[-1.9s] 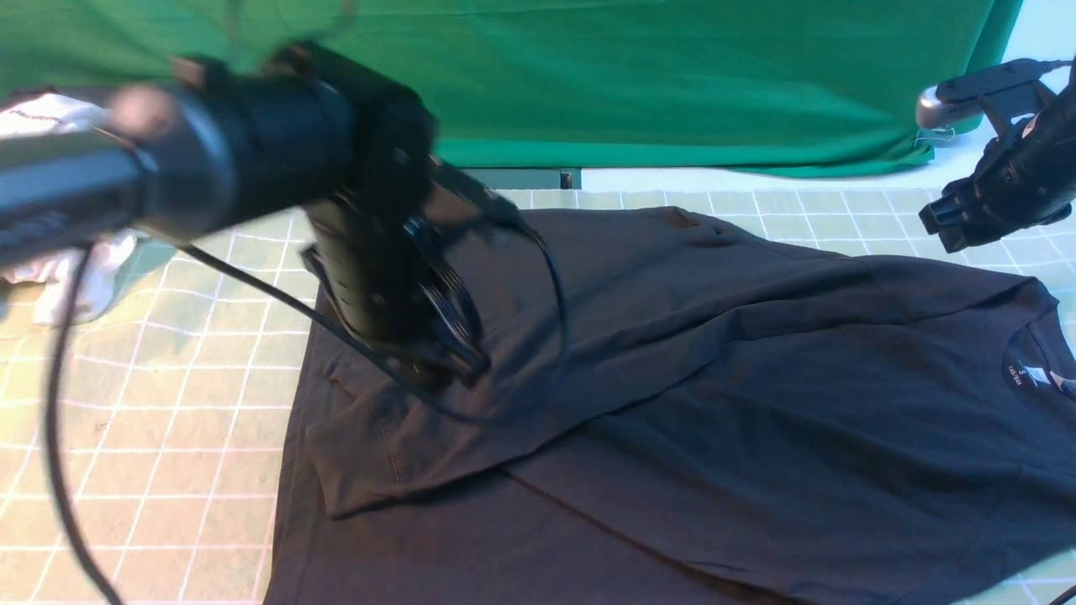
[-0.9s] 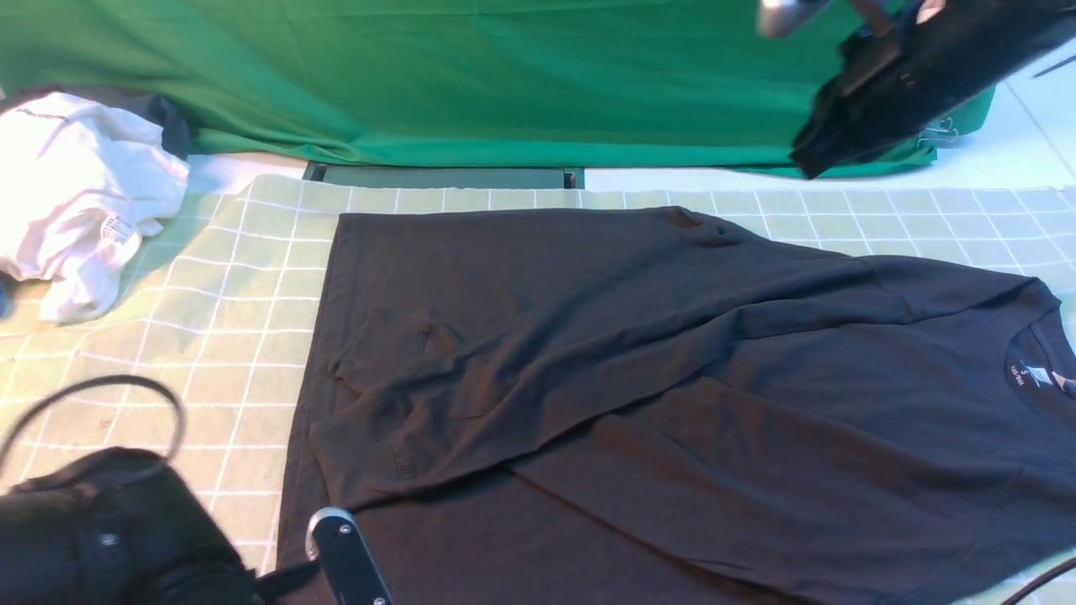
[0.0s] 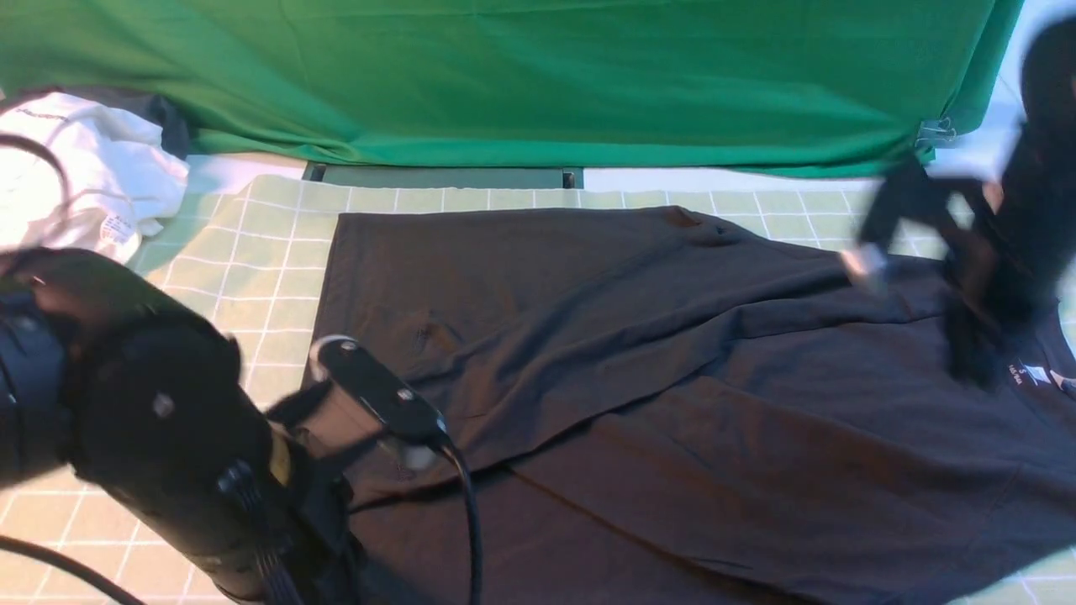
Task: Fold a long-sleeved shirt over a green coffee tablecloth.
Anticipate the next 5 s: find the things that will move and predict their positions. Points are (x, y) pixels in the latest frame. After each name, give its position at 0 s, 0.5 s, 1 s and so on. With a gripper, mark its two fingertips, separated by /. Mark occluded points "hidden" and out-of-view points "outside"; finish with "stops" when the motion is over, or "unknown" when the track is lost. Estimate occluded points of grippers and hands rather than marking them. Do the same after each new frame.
black long-sleeved shirt: (669, 423) (669, 423) (669, 423) (669, 418) (665, 400) (655, 367) (644, 334) (646, 301) (634, 301) (647, 309) (647, 309)
robot's left gripper: (362, 590)/(364, 592) (335, 556)/(338, 558) (335, 538)/(337, 540) (323, 499)/(325, 501) (277, 463)/(280, 465) (294, 399)/(297, 400) (251, 254)/(255, 254) (288, 157)/(290, 157) (285, 158)/(294, 158) (266, 91)/(314, 91) (337, 190)/(340, 190)
robot's right gripper: (940, 370)/(944, 355) outside outside outside outside outside (1021, 211)/(1026, 205) (979, 201)/(984, 196) (945, 212)/(989, 179) (982, 188)/(1015, 175) (932, 289)/(954, 284)

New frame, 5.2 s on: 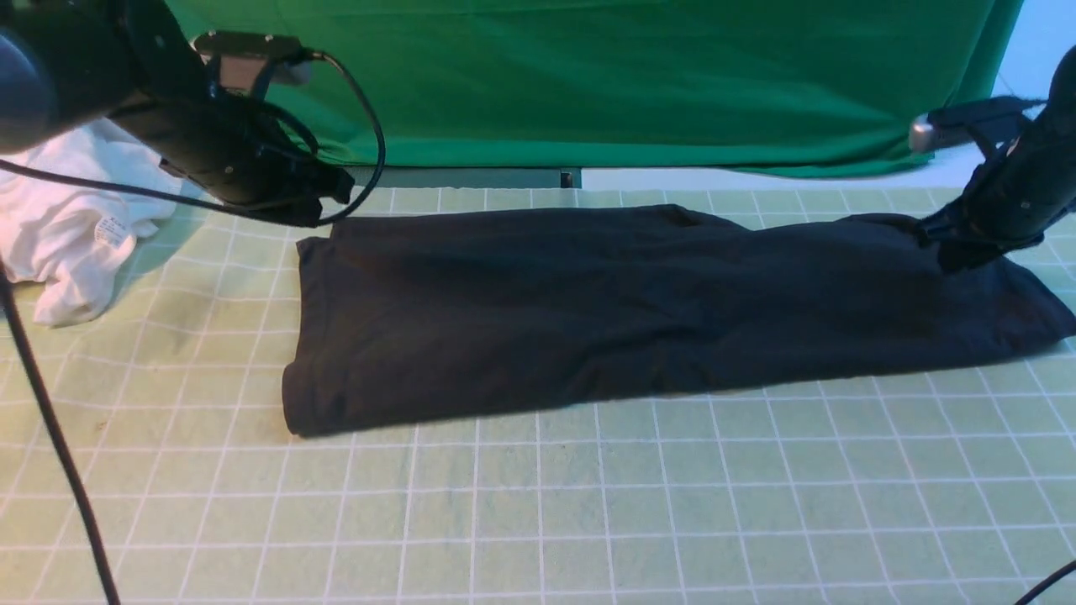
black long-sleeved shirt: (647, 309) (647, 309) (647, 309) (647, 309) (647, 309) (652, 305) (665, 299) (669, 297) (669, 297) (660, 275) (657, 280)
robot's left gripper: (310, 201)/(316, 202) (294, 223)/(342, 226) (330, 192)/(331, 192) (308, 220)/(355, 221) (335, 239)/(351, 239) (341, 204)/(342, 204) (333, 154)/(334, 154) (321, 194)/(351, 195) (338, 212)/(344, 212) (336, 141)/(338, 141) (327, 137)/(366, 135)
robot's right gripper: (935, 263)/(958, 258) (940, 240)/(964, 235) (939, 228)/(963, 223) (923, 189)/(969, 180) (874, 219)/(901, 212) (894, 178)/(896, 178) (912, 165)/(914, 164) (911, 166)/(912, 166) (910, 168)/(912, 168) (919, 152)/(920, 152) (915, 166)/(969, 153)

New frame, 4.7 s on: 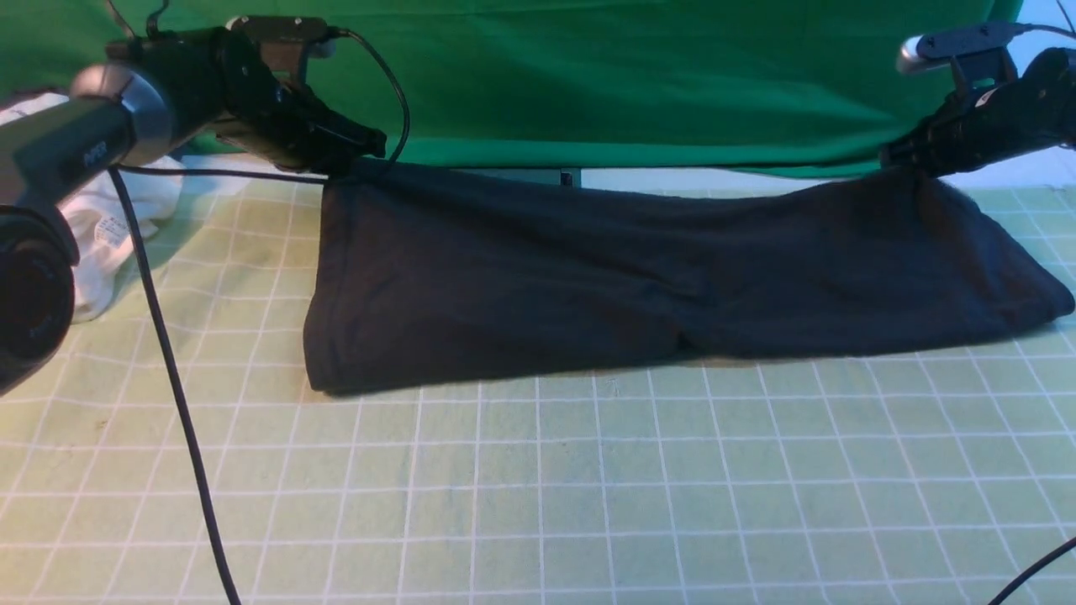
black long-sleeved shirt: (659, 276) (657, 282) (649, 286) (641, 289) (638, 289) (657, 286) (721, 278) (643, 287) (599, 299) stops
robot's left gripper: (335, 148)/(343, 149) (371, 151)/(406, 144) (421, 331)/(430, 332) (371, 163)/(383, 164) outside outside/(11, 100) (10, 389)/(32, 394) (39, 320)/(61, 324) (41, 319)/(63, 322) (57, 323)/(78, 327) (64, 312)/(85, 315)
robot's right gripper: (914, 156)/(921, 155) (962, 196)/(1004, 185) (971, 267)/(1007, 262) (1069, 199)/outside (970, 295)/(1036, 300) (986, 282)/(992, 283) (1074, 81)/outside (588, 148)/(594, 145) (450, 253)/(456, 248) (386, 229)/(433, 201) (479, 200)/(481, 199)

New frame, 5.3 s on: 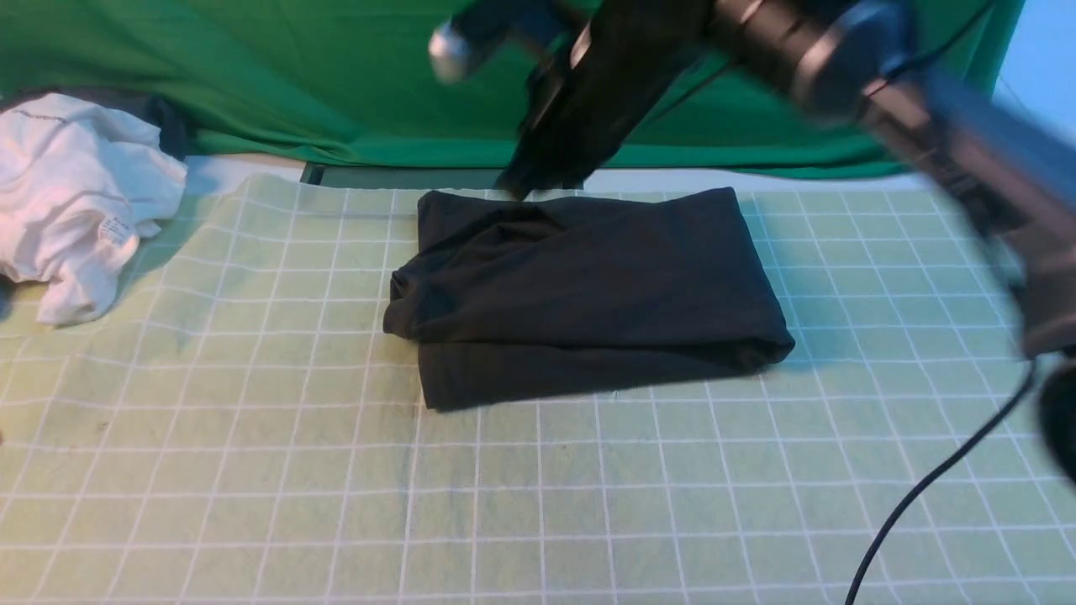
robot's left gripper: outside outside outside outside outside outside outside outside outside (24, 550)/(49, 550) (43, 550)/(44, 550)
robot's right gripper: (531, 162)/(533, 160) outside outside (1010, 507)/(1013, 506) outside outside outside outside outside stops

